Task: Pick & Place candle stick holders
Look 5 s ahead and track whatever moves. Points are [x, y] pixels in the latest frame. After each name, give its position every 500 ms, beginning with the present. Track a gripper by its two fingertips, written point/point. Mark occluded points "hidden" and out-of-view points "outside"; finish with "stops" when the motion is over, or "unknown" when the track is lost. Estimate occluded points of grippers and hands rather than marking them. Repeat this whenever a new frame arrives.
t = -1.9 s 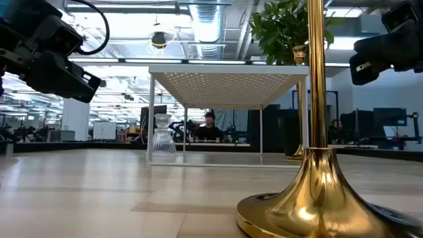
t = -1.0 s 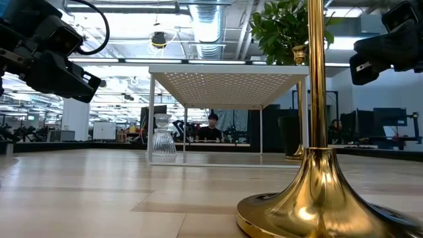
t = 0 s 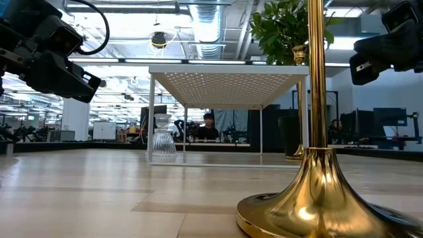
robot's left gripper: [89, 95]/[88, 95] [89, 95]/[88, 95] [89, 95]/[88, 94] [91, 92]/[90, 91] [92, 89]/[91, 88] [94, 85]/[93, 85] [97, 78]/[96, 78] [124, 61]/[124, 61] [129, 61]/[129, 61] [135, 63]/[135, 63] [136, 63]/[136, 63]
robot's right gripper: [355, 47]/[355, 47] [355, 47]/[355, 47] [355, 47]/[355, 47] [355, 47]/[355, 47] [355, 47]/[355, 47] [355, 47]/[355, 47] [355, 47]/[355, 47] [338, 50]/[338, 50] [329, 60]/[329, 60] [321, 69]/[321, 69] [314, 76]/[314, 76]

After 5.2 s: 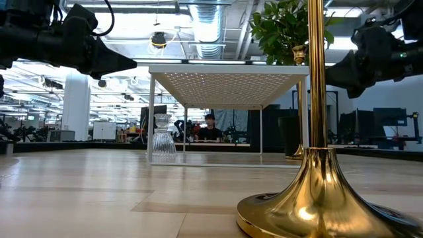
gold candlestick holder: [301, 103] [301, 103] [301, 103] [301, 100] [302, 96] [303, 92] [287, 71] [266, 45] [245, 27] [227, 38] [229, 46]
robot's right gripper: [312, 78]/[312, 78] [310, 91]/[311, 94] [306, 110]/[310, 114] [299, 115]/[302, 119] [291, 126]/[293, 127] [295, 117]/[295, 117] [303, 74]/[303, 74] [278, 35]/[278, 35] [233, 22]/[233, 23] [219, 50]/[219, 51] [220, 57]/[220, 57]

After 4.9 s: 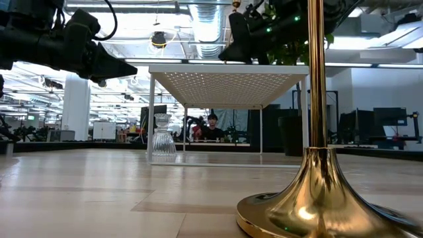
robot's right gripper: [220, 57]/[221, 57] [223, 65]/[223, 65] [221, 64]/[223, 66] [219, 61]/[224, 66] [228, 69]/[234, 74] [238, 75]/[240, 77] [230, 75]/[230, 75] [229, 80]/[229, 80] [226, 75]/[226, 75] [232, 87]/[232, 87] [229, 85]/[229, 85]

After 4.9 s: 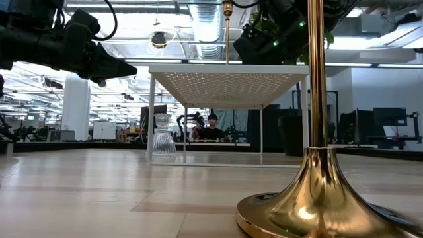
robot's left gripper: [136, 70]/[136, 70] [136, 70]/[136, 70] [142, 54]/[142, 54] [182, 68]/[182, 68] [203, 74]/[204, 74] [214, 82]/[214, 82] [219, 82]/[219, 81] [219, 83]/[219, 83] [200, 78]/[200, 78] [161, 62]/[161, 62] [148, 28]/[148, 28]
robot's right gripper: [231, 85]/[231, 85] [232, 86]/[232, 86] [244, 69]/[244, 69] [247, 71]/[247, 71] [275, 53]/[275, 53] [278, 54]/[278, 54] [279, 52]/[279, 52] [279, 52]/[279, 52] [280, 56]/[280, 56] stops

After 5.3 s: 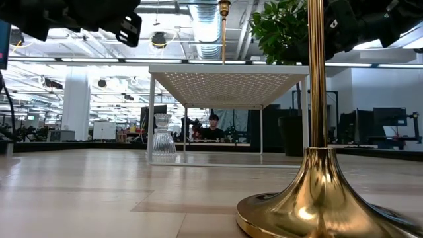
gold candlestick holder: [323, 122] [323, 122] [323, 122] [323, 122] [323, 122] [323, 122] [323, 122] [323, 118] [323, 107] [307, 89] [247, 20]
robot's left gripper: outside [174, 4]/[174, 4] outside outside [271, 4]/outside outside outside outside [319, 0]/outside [308, 41]/[307, 39] outside
robot's right gripper: [280, 56]/[280, 56] [284, 59]/[284, 59] [291, 32]/[291, 32] [289, 35]/[289, 35] [289, 33]/[289, 33] [289, 33]/[289, 33] [287, 36]/[287, 36] [287, 36]/[287, 36] [287, 38]/[287, 38] [287, 38]/[287, 38] [288, 42]/[288, 42]

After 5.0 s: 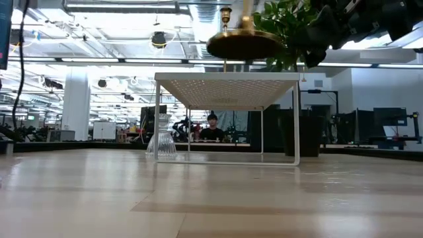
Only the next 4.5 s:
gold candlestick holder: [247, 20] [213, 28] [200, 57] [199, 63] stops
robot's left gripper: outside outside [200, 47]/[201, 46] [199, 53]/[200, 52] [200, 52]/[200, 52] [199, 54]/[202, 50] [197, 53]/[202, 48] [181, 34]/[186, 27] [173, 12]/[173, 6] [168, 10]/[168, 10]
robot's right gripper: [288, 42]/[288, 42] [285, 42]/[285, 42] [284, 47]/[284, 47] [284, 48]/[284, 48] [285, 49]/[285, 49] [285, 51]/[285, 51] [288, 56]/[288, 56] [289, 59]/[289, 59] [300, 71]/[300, 71] [341, 56]/[341, 56]

